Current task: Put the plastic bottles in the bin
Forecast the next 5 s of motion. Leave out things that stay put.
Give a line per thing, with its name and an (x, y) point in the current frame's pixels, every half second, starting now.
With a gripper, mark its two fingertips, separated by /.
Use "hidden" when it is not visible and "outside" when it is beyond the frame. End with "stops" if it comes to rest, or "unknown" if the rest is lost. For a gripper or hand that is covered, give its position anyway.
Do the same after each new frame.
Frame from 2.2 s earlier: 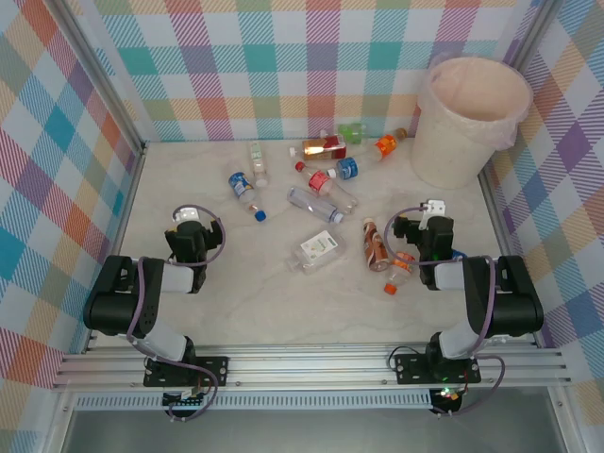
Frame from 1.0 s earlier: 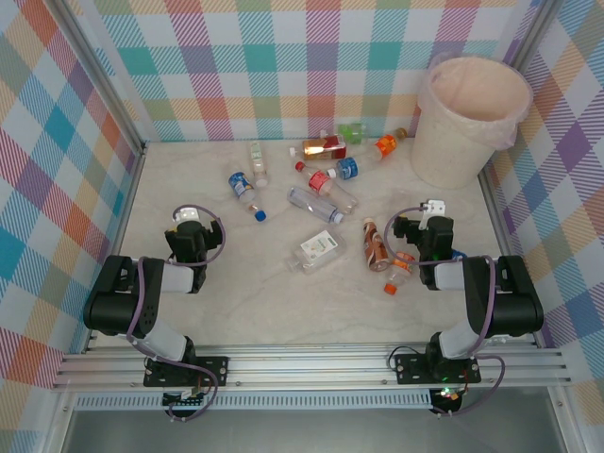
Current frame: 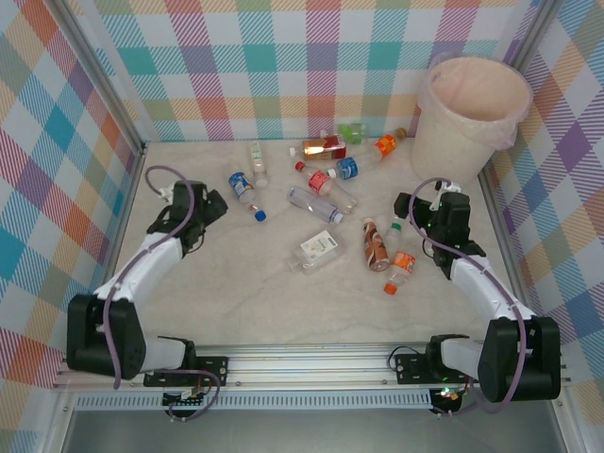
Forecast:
Pepsi bottle with blue cap: (246, 193) (246, 193) (246, 193) (246, 195) (245, 200) (259, 205) (293, 204) (319, 206) (328, 209) (343, 205) (376, 174)
robot's left gripper: (187, 221)/(215, 202) (234, 214)/(262, 199) (235, 211)/(262, 199) (241, 212)/(260, 205) (243, 214)/(259, 208) (245, 225)/(261, 220) (286, 225)/(298, 226) (314, 237)/(323, 241) (317, 237)/(326, 241) (312, 233)/(332, 239) (252, 219)/(284, 217)
robot's right gripper: (404, 197)/(433, 207) (396, 195)/(424, 205) (400, 200)/(430, 209) (395, 202)/(422, 215) (383, 204)/(404, 218) (368, 208)/(387, 221) (337, 197)/(350, 210) (327, 174)/(338, 185) (331, 180)/(338, 188) (341, 179)/(352, 185) (383, 145)/(400, 149)

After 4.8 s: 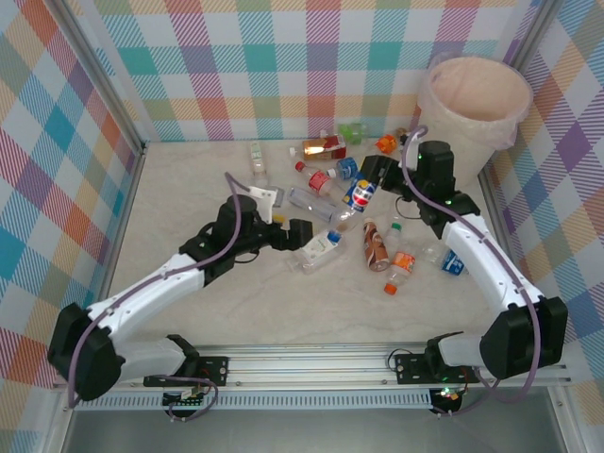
Pepsi bottle with blue cap: (357, 200) (404, 135) (463, 76) hidden (437, 111) (424, 122) hidden hidden hidden hidden hidden
white bin with pink liner: (468, 121) (468, 121) (468, 121) (464, 124) (453, 134) (443, 146) stops
robot's left gripper: (285, 220)/(312, 226) (226, 228)/(259, 219) (211, 238)/(244, 224) (209, 239)/(242, 224) (210, 242)/(242, 227) (212, 243)/(245, 229) (215, 245)/(248, 231) (220, 245)/(251, 231) (227, 245)/(257, 230) stops
robot's right gripper: (363, 163)/(377, 168) (413, 97)/(435, 99) (476, 29)/(503, 30) (463, 48)/(486, 48) (430, 87)/(450, 84) (413, 95)/(435, 95) (404, 95)/(430, 95) (410, 117)/(442, 123) (417, 195)/(442, 218) (440, 236)/(444, 270) (449, 244)/(447, 276)

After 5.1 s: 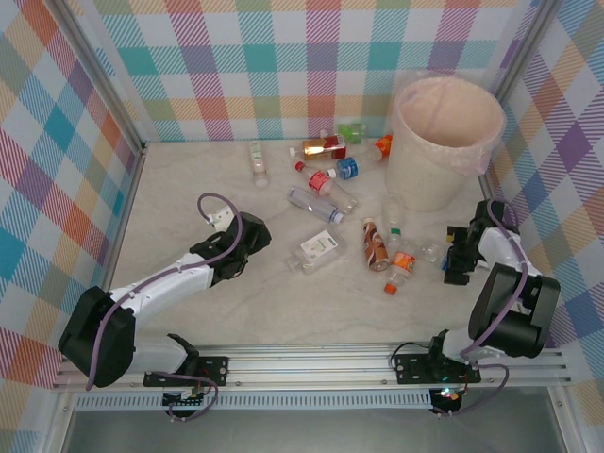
clear water bottle with blue label: (447, 259) (448, 259) (450, 265) (471, 247) (457, 178) (455, 143) (453, 111) (449, 106) (444, 125) hidden hidden
robot's left gripper: (226, 244)/(256, 229) (228, 244)/(258, 229) (229, 245)/(259, 230) (236, 244)/(266, 229) (239, 242)/(269, 227) (237, 240)/(265, 225) (231, 239)/(258, 226) (231, 238)/(258, 228) (241, 235)/(270, 227) (253, 239)/(282, 233) (261, 238)/(292, 237)
robot's right gripper: (449, 243)/(447, 275) (446, 248)/(441, 273) (449, 257)/(445, 275) (467, 233)/(470, 251) (442, 170)/(454, 182) (436, 120)/(449, 129) (443, 95)/(459, 104) (436, 101)/(453, 107) (428, 120)/(447, 127) (423, 105)/(448, 115) (426, 96)/(455, 109)

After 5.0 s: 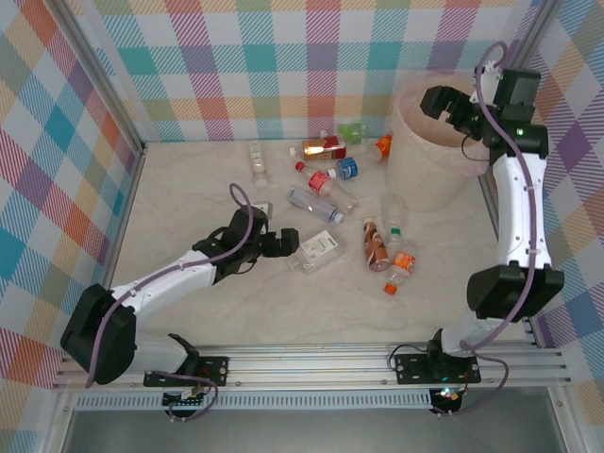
clear square bottle with white label: (317, 251) (317, 251) (319, 249) (320, 250) (318, 248) (316, 246) (314, 244) (311, 240) (308, 223) (304, 199) (310, 198)
robot's left gripper: (263, 237)/(293, 237) (284, 235)/(314, 247) (297, 234)/(321, 256) (301, 240)/(323, 263) (296, 240)/(319, 260) (287, 236)/(311, 256) (293, 232)/(311, 258) (297, 238)/(311, 257) (278, 217)/(301, 230) (282, 206)/(306, 216) (290, 206)/(314, 216)
robot's right gripper: (426, 99)/(455, 112) (423, 129)/(450, 141) (422, 138)/(450, 149) (422, 139)/(450, 149) (426, 138)/(455, 146) (425, 140)/(453, 147) (425, 140)/(453, 148) (420, 146)/(446, 152) (389, 161)/(411, 167) (336, 172)/(356, 179) (312, 178)/(330, 185)

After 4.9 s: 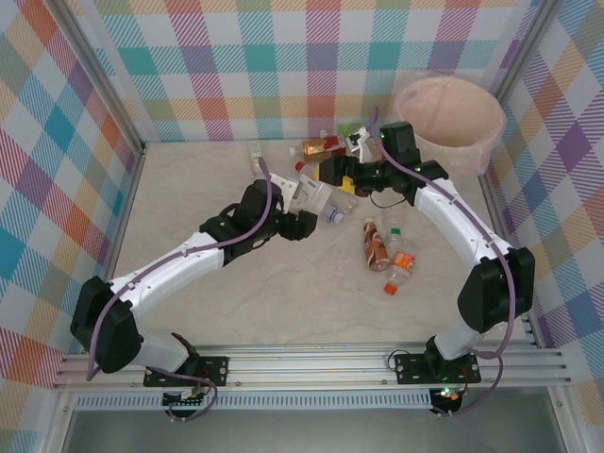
clear square bottle with white label: (309, 198) (314, 198) (322, 196) (353, 177) (396, 141) (435, 123) (472, 112) (458, 127) (440, 143) stops
robot's left gripper: (288, 207)/(312, 216) (290, 207)/(314, 216) (294, 207)/(317, 216) (282, 202)/(314, 212) (252, 205)/(287, 206) (245, 209)/(280, 206) (232, 218)/(267, 214) (227, 221)/(261, 215) (228, 223)/(262, 217) (230, 225)/(263, 217) (237, 225)/(268, 216)
robot's right gripper: (315, 176)/(333, 184) (310, 183)/(326, 189) (315, 183)/(328, 187) (352, 163)/(369, 165) (396, 125)/(418, 125) (452, 82)/(474, 87) (474, 93)/(495, 101) (459, 113)/(478, 118) (461, 110)/(493, 121) (453, 104)/(488, 117) (433, 114)/(464, 127)

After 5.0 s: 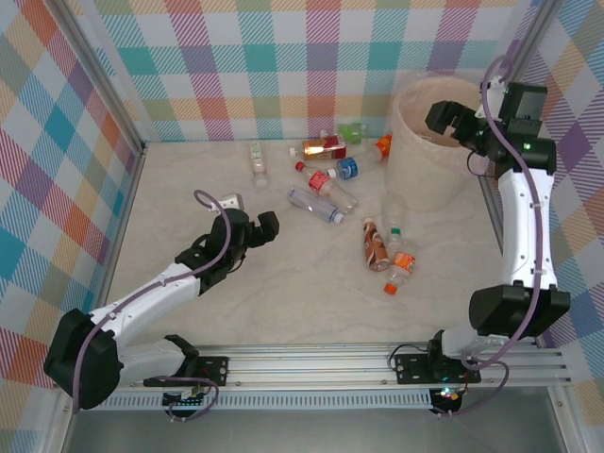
clear bottle with orange cap and label: (401, 267) (401, 267) (401, 267) (401, 267) (402, 267) (405, 267) (411, 260) (418, 237) (421, 198) (439, 164) (457, 131)
robot's right gripper: (431, 115)/(461, 128) (389, 176)/(418, 187) (387, 235)/(418, 249) (395, 258)/(422, 271) (392, 259)/(413, 269) (398, 262)/(413, 270) (406, 251)/(420, 259) (415, 231)/(427, 238) (409, 185)/(420, 192) (408, 133)/(420, 137) (440, 94)/(454, 99)

